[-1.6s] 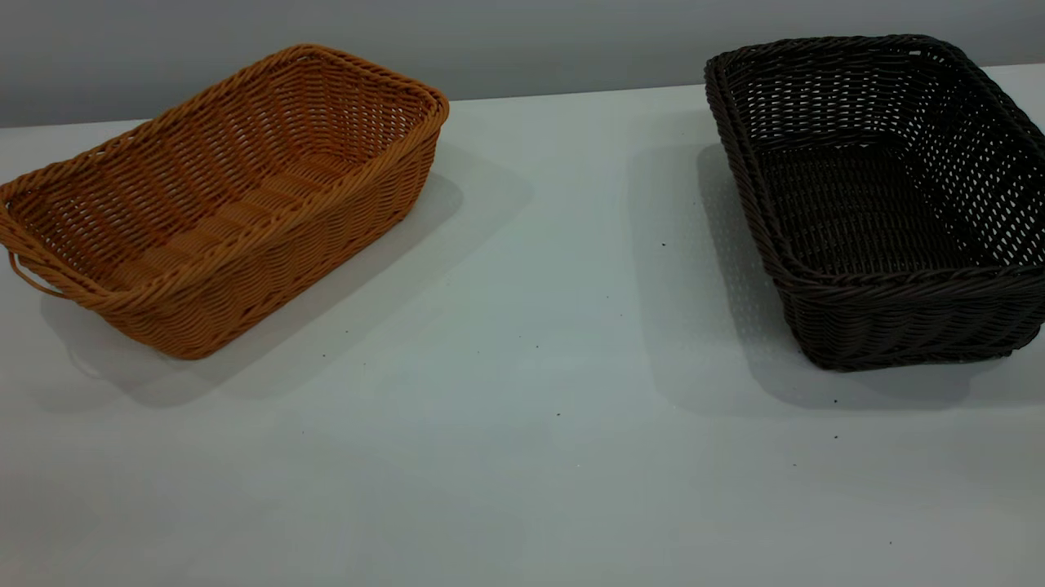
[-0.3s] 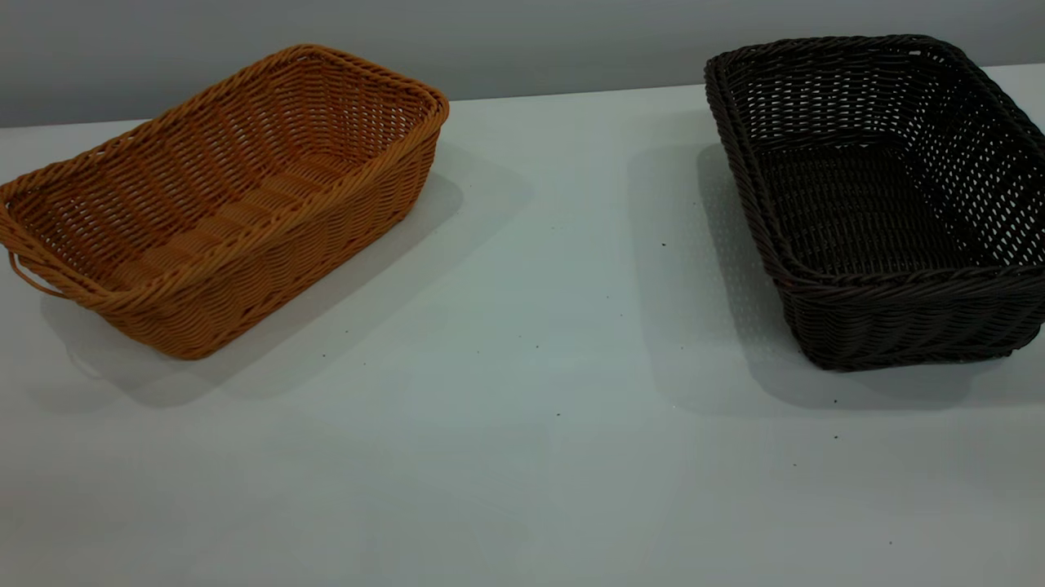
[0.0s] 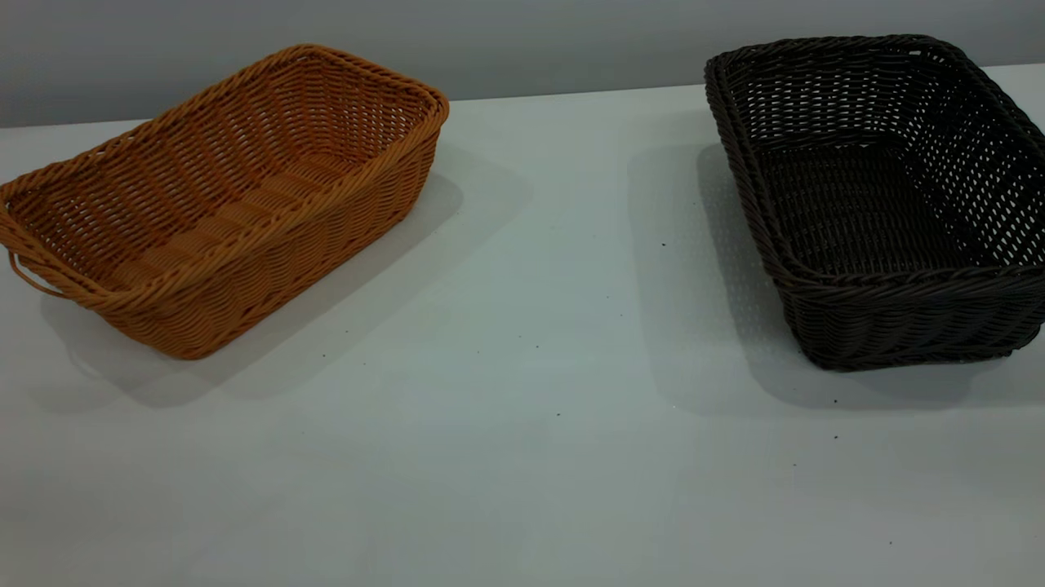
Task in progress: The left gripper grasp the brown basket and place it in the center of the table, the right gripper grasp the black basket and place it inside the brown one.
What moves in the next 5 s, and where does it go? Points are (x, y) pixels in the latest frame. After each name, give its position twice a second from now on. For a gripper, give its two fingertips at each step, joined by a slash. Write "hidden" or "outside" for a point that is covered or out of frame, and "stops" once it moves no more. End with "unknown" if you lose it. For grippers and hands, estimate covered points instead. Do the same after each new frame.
brown wicker basket: (229, 202) (229, 202) (229, 202) (229, 202) (229, 202) (229, 202) (229, 202) (229, 202) (229, 202) (276, 214) (355, 233)
robot's left gripper: outside outside outside outside outside outside (115, 120)/(179, 141) (185, 202)/(245, 225) (248, 232)/(304, 254) (279, 251)/(293, 258) (353, 294)/(359, 304)

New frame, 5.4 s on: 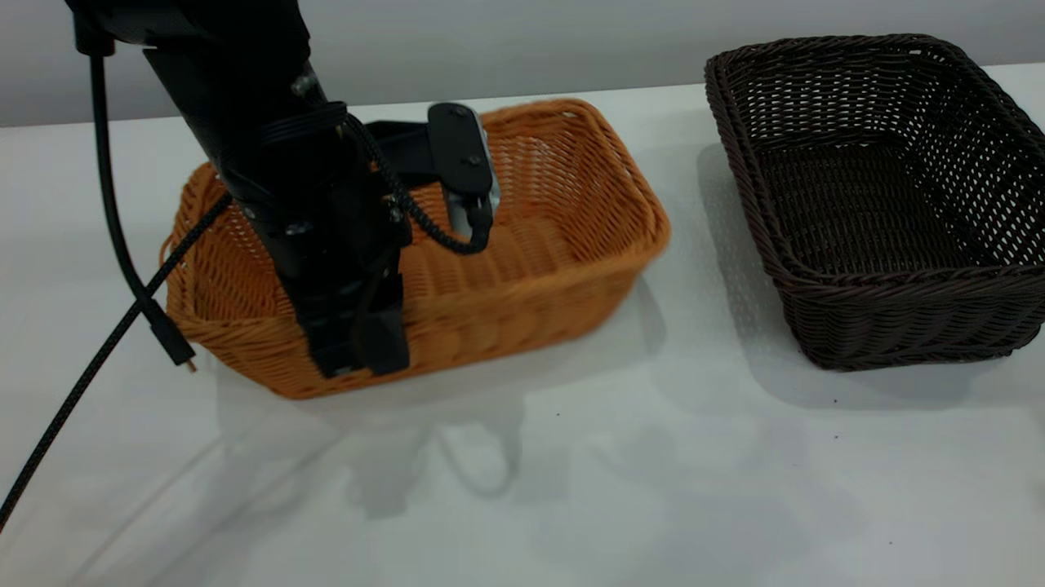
brown wicker basket: (418, 248) (445, 248) (472, 249) (479, 256) stops
robot's left gripper: (392, 360)/(392, 372) (381, 386)/(379, 399) (439, 371)/(437, 384) (439, 368)/(439, 382) (443, 333)/(443, 396) (433, 280)/(435, 347) (424, 87)/(455, 152) outside/(461, 59) outside/(478, 52) stops
robot's right gripper: outside outside outside outside outside outside outside outside (917, 163)/(962, 256) (925, 211)/(962, 295) (932, 258)/(968, 339)

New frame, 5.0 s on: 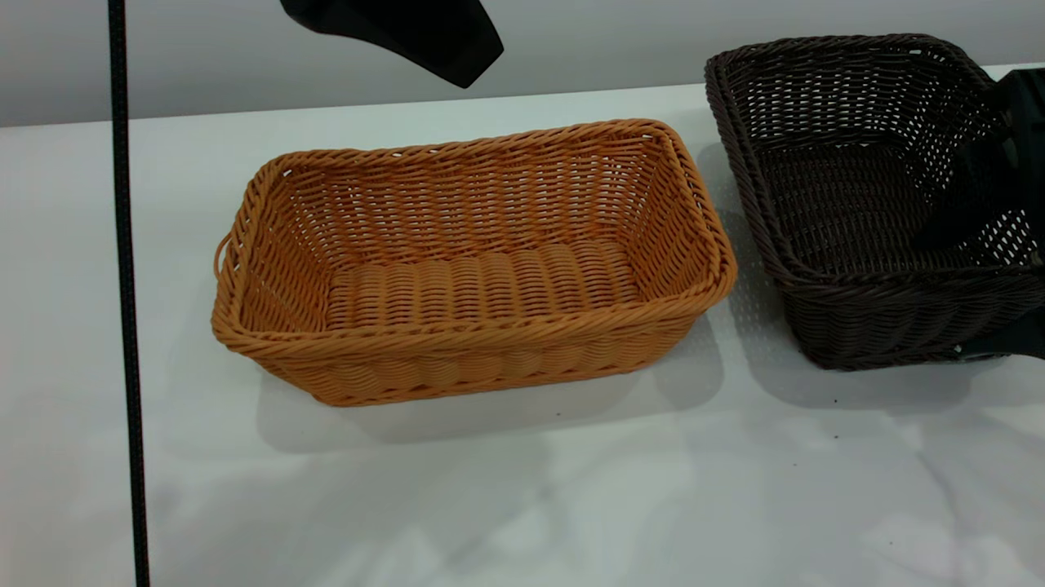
black wicker basket: (887, 199) (887, 199) (887, 199) (888, 201) (886, 196) (926, 146) (955, 72) (895, 62) (789, 75) (615, 95) (494, 101)
robot's left gripper: outside/(477, 54) (430, 5)/(474, 63) (428, 14)/(470, 71) (425, 22)/(466, 80) (425, 22)/(466, 79) (424, 24)/(465, 81) outside/(459, 27) outside outside outside outside
robot's right gripper: (932, 258)/(968, 339) (940, 272)/(968, 347) (918, 268)/(944, 334) (943, 323)/(964, 370) (961, 337)/(968, 354) (1005, 270)/(1012, 287) outside outside outside (835, 67)/(852, 73) (710, 63)/(726, 69)

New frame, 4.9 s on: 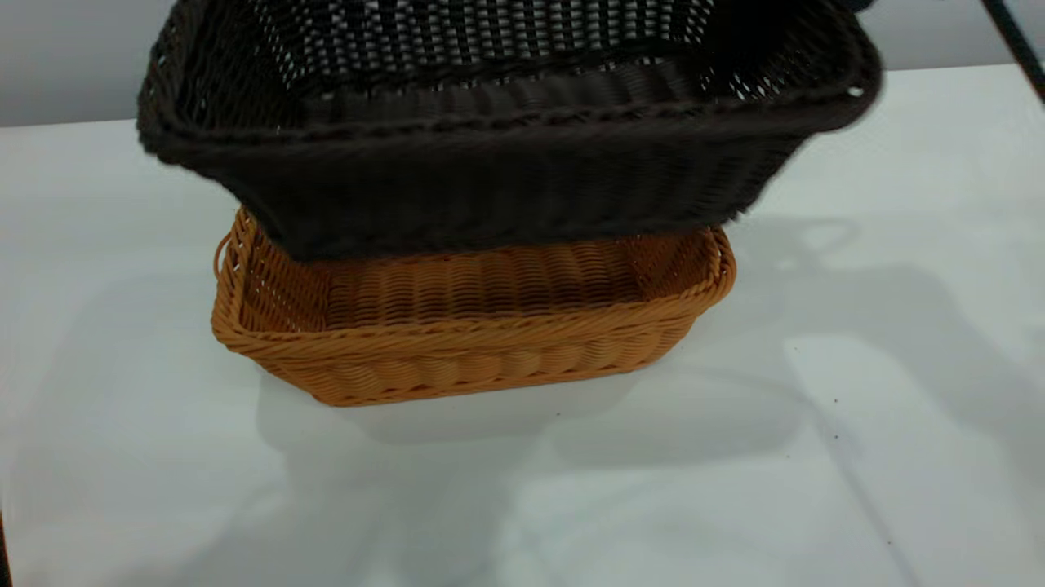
black wicker basket: (506, 103) (455, 96) (430, 141) (448, 175) (450, 181) (455, 190) (468, 207) stops
robot's right gripper: (721, 63)/(738, 69) (672, 82)/(688, 88) (637, 133)/(653, 139) (652, 164)/(668, 169) (646, 159)/(661, 164) (643, 159)/(661, 164) (624, 154)/(680, 170) (672, 106)/(733, 114) outside outside outside

